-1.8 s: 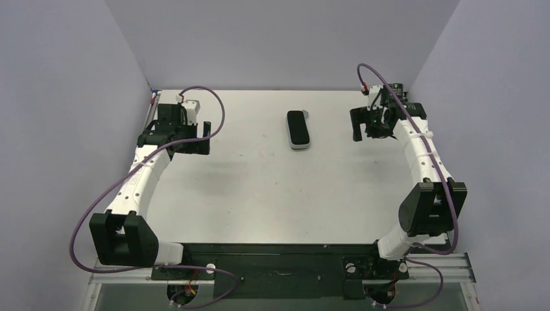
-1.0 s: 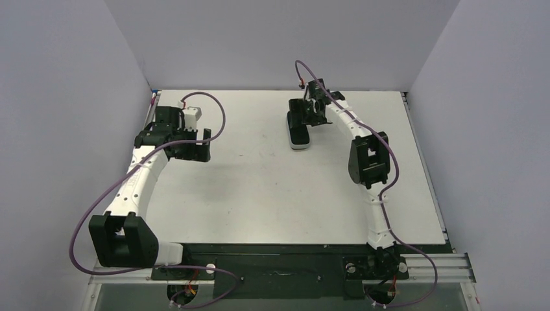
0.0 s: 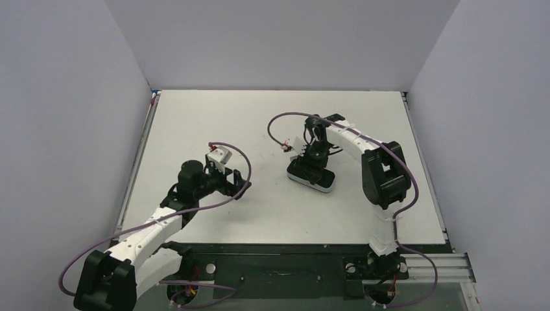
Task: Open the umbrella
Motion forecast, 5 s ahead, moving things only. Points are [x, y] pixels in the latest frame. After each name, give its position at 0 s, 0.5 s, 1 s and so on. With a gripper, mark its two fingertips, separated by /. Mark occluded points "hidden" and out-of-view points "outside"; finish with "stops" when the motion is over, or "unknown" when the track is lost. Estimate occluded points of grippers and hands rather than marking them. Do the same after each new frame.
black zippered umbrella case: [310, 177] [324, 192] [323, 192] [324, 196] [324, 198] [323, 199] [322, 199] [322, 199] [322, 199] [320, 200] [314, 201]
robot's left gripper: [234, 172]/[251, 183] [259, 196]/[268, 218] [275, 201]/[279, 217] [283, 200]/[285, 212] [292, 211]/[293, 218] [302, 216]/[302, 220] [299, 207]/[299, 210] [301, 203]/[302, 208] [304, 205]/[304, 206] [299, 212]/[299, 212] [295, 209]/[295, 209]
robot's right gripper: [312, 183]/[315, 173] [331, 200]/[326, 183] [342, 197]/[339, 177] [342, 194]/[336, 180] [339, 190]/[329, 179] [336, 189]/[325, 179] [334, 189]/[323, 180] [333, 190]/[323, 180] stops

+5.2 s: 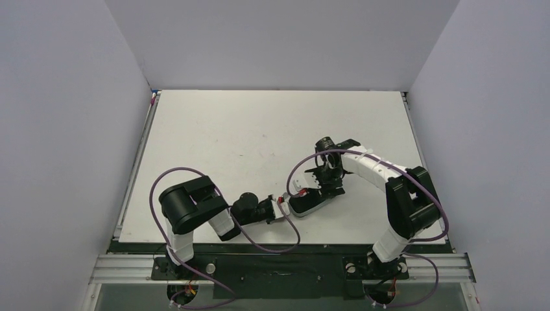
black zippered umbrella case: [311, 201] [309, 190] [310, 188] [304, 184] [295, 182] [286, 191] [288, 191] [288, 189] [296, 181] [302, 172] [308, 168]
robot's left gripper: [290, 207]/[290, 207] [287, 202]/[287, 202] [290, 189]/[290, 189] [302, 200]/[302, 200] [300, 198]/[300, 198] [299, 208]/[299, 208] [297, 209]/[297, 209] [295, 207]/[295, 207] [294, 208]/[294, 208] [295, 195]/[295, 195] [285, 184]/[285, 184]
robot's right gripper: [329, 197]/[323, 184] [322, 197]/[323, 184] [321, 198]/[328, 188] [304, 194]/[313, 187] [302, 191]/[312, 186] [282, 161]/[295, 156] [278, 185]/[286, 176] [280, 189]/[284, 185] [291, 175]/[298, 177] [303, 164]/[310, 169] [310, 161]/[326, 171]

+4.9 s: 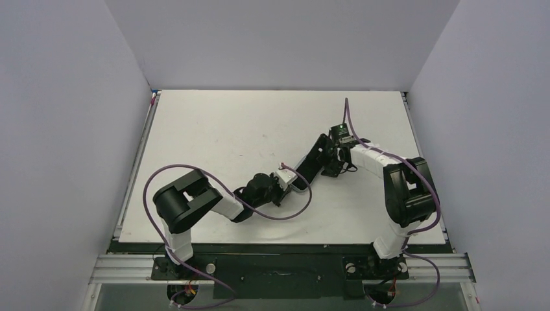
black zippered umbrella case: [308, 168] [308, 166] [308, 168] [308, 168] [310, 178] [312, 184] [305, 177] [302, 177] [301, 179] [298, 182] [298, 182]
robot's left gripper: [290, 189]/[290, 189] [284, 180]/[284, 180] [282, 177]/[282, 177] [282, 178]/[282, 178] [284, 191]/[284, 191] [293, 196]/[293, 196] [303, 192]/[303, 192] [279, 175]/[286, 184] [271, 177]/[277, 185] [265, 175]/[273, 183] [263, 176]/[271, 185]
robot's right gripper: [306, 161]/[320, 173] [318, 164]/[331, 157] [320, 161]/[325, 148] [302, 172]/[302, 161] [304, 176]/[304, 176] [306, 180]/[307, 180] [300, 172]/[301, 172] [299, 161]/[305, 160] [307, 162]/[310, 161] [298, 179]/[303, 175] [310, 162]/[311, 162]

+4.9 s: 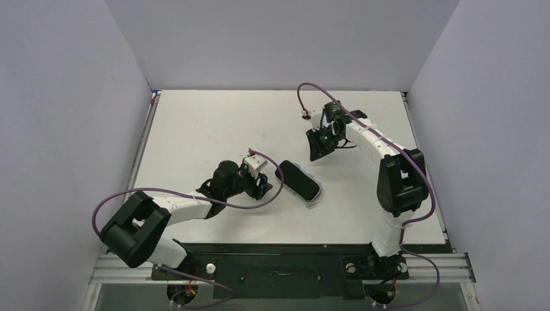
black zippered umbrella case: [298, 182] [295, 185] [292, 186] [293, 179] [308, 164] [318, 157] [323, 156] [337, 151] [338, 149] stops
lavender folding umbrella: hidden [299, 185] [298, 185] [299, 178] [314, 151] [300, 145] [285, 160] [315, 159] [304, 164] [294, 168] [285, 172]
robot's left gripper: [263, 177]/[272, 185] [262, 176]/[270, 184] [247, 166]/[260, 176] [230, 170]/[245, 180] [221, 168]/[236, 177] [214, 158]/[234, 168] [207, 155]/[229, 161] [213, 158]/[233, 165] [222, 170]/[240, 176] [239, 167]/[246, 170] [246, 159]/[253, 162]
robot's right gripper: [310, 161]/[312, 160] [297, 180]/[305, 174] [292, 192]/[300, 184] [295, 182]/[296, 182] [318, 152]/[319, 151] [311, 136]/[312, 135] [282, 165]/[283, 164] [318, 161]/[319, 160] [300, 175]/[301, 174] [294, 172]/[294, 170] [292, 176]/[292, 174]

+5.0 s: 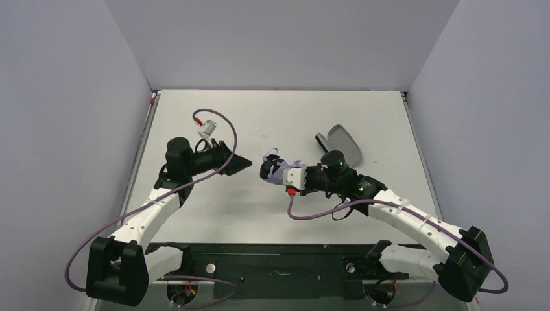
lavender folding umbrella: [285, 172] [283, 173] [282, 173] [282, 173] [286, 188] [290, 198] [292, 201] [287, 168] [271, 126] [254, 119] [253, 126]
robot's left gripper: [245, 160]/[252, 162] [260, 159]/[263, 161] [258, 152]/[258, 152] [243, 137]/[243, 137] [232, 146]/[235, 149] [223, 162]/[238, 174] [216, 156]/[235, 167] [209, 146]/[227, 145] [211, 118]/[224, 117] [233, 95]/[237, 95] [236, 84]/[237, 85]
robot's right gripper: [292, 176]/[293, 174] [290, 177]/[290, 175] [292, 175]/[292, 173] [300, 177]/[301, 175] [306, 192]/[306, 190] [310, 207]/[310, 185] [311, 216]/[312, 196] [308, 203]/[311, 196] [269, 144]/[276, 139] [253, 150]/[258, 145] [251, 156]/[256, 150]

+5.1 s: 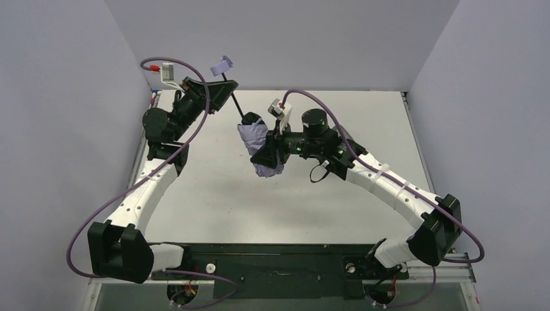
lavender folding umbrella: [253, 127] [254, 132] [255, 137] [271, 140] [275, 162] [276, 168] [288, 178] [287, 178] [290, 183] [287, 188] [284, 188]
robot's left gripper: [235, 81]/[236, 82] [213, 55]/[214, 55] [163, 29]/[164, 28] [192, 81]/[213, 102] [236, 128]/[235, 151] [229, 143]/[227, 149] [196, 141]/[195, 147] [242, 158]/[236, 177] [251, 177]/[247, 187] [205, 183]/[204, 186] [202, 187]/[201, 189]
robot's right gripper: [252, 158]/[256, 152] [254, 162]/[258, 155] [261, 171]/[266, 164] [281, 165]/[286, 158] [294, 187]/[297, 178] [303, 189]/[304, 179] [319, 196]/[320, 187] [312, 193]/[314, 184] [306, 195]/[307, 186] [318, 203]/[319, 194] [319, 201]/[319, 192]

